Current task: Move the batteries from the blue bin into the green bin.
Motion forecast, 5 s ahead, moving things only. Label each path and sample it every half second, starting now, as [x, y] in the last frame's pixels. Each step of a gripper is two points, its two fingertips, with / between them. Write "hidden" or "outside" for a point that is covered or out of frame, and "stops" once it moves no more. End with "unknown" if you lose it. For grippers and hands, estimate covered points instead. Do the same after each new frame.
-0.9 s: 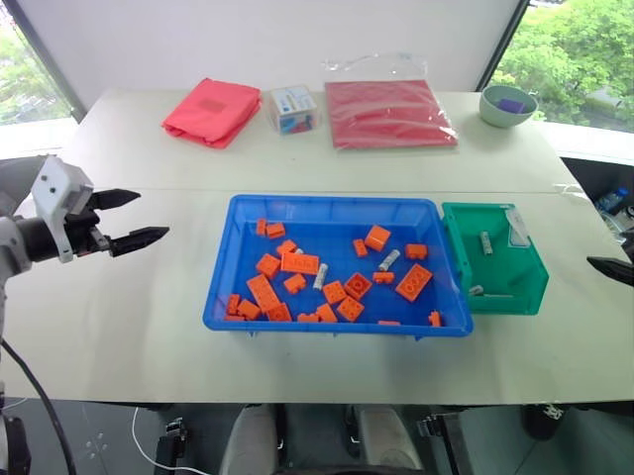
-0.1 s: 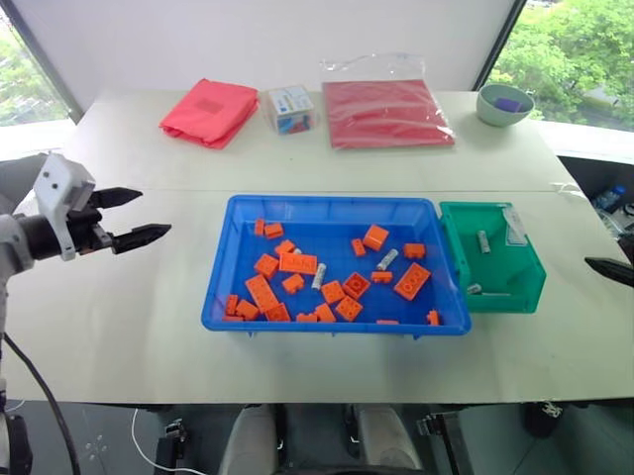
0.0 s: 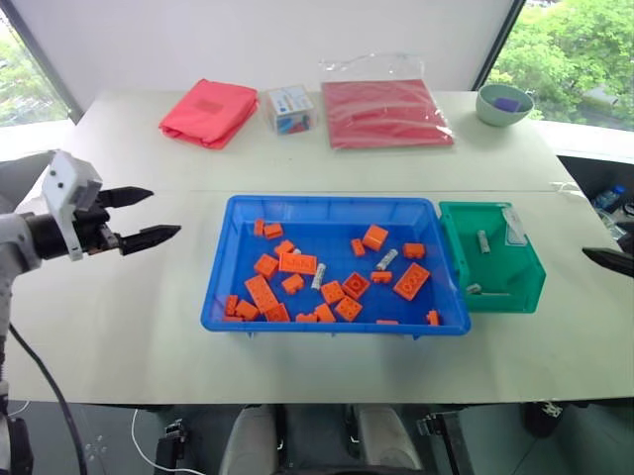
gray battery: [293, 260] [293, 260] [292, 260] [286, 261] [286, 261] [286, 261] [286, 263] [286, 265] [301, 253] [406, 231] [471, 249]
long orange brick: [299, 263] [299, 263] [299, 263] [294, 260] [265, 267] [248, 272] stops
small orange brick: [294, 283] [294, 283] [294, 283] [290, 283] [290, 283] [292, 285] [302, 289] [312, 294] stops
left gripper: [154, 193]/[181, 228] [201, 217]/[215, 262] [229, 231]/[236, 282] [229, 228]/[238, 278] [230, 225]/[239, 276] [231, 223]/[240, 274] [233, 222]/[241, 272] [235, 220]/[242, 270] [238, 218]/[245, 269] [248, 221]/[257, 271] [258, 219]/[266, 268]
right gripper: [582, 249]/[616, 224] [409, 260]/[425, 222] [301, 269]/[306, 228] [295, 270]/[305, 245] [272, 289]/[281, 251] [274, 283]/[285, 241] [274, 281]/[286, 247] [275, 278]/[288, 253] [297, 261]/[305, 247] [404, 238]/[413, 230] [463, 232]/[489, 217]

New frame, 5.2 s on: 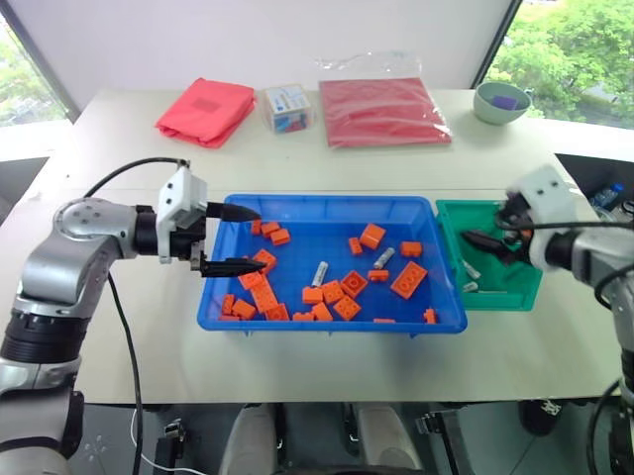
gray battery: [471, 269] hidden hidden hidden hidden [473, 278] [475, 280] [471, 278] [474, 284] stops
gray battery: [320, 274] [324, 274] [321, 274] [309, 274] [308, 273] hidden hidden [470, 254] [470, 255] hidden hidden
gray battery: [388, 260] hidden hidden hidden [388, 260] [388, 260] [388, 260] [388, 260] [388, 260] [388, 260] [434, 227]
small orange brick: [314, 295] [314, 295] [314, 295] [312, 296] [314, 298] [324, 302] stops
square orange brick: [334, 292] [334, 292] [334, 292] [333, 293] [335, 292] [343, 289] stops
left gripper: [261, 216]/[267, 264] [265, 215]/[271, 265] [263, 222]/[269, 270] [263, 222]/[269, 270] [263, 218]/[270, 267] [264, 214]/[271, 263] [269, 210]/[276, 259] [276, 208]/[282, 257] [278, 210]/[284, 259] [268, 216]/[276, 264] [271, 214]/[279, 263]
right gripper: [460, 234]/[496, 215] [319, 259]/[345, 234] [320, 281]/[341, 248] [308, 283]/[331, 252] [291, 280]/[311, 255] [312, 257]/[322, 250] [390, 184]/[403, 177] [472, 222]/[501, 212] [389, 242]/[415, 210] [374, 269]/[396, 243] [415, 237]/[436, 215]

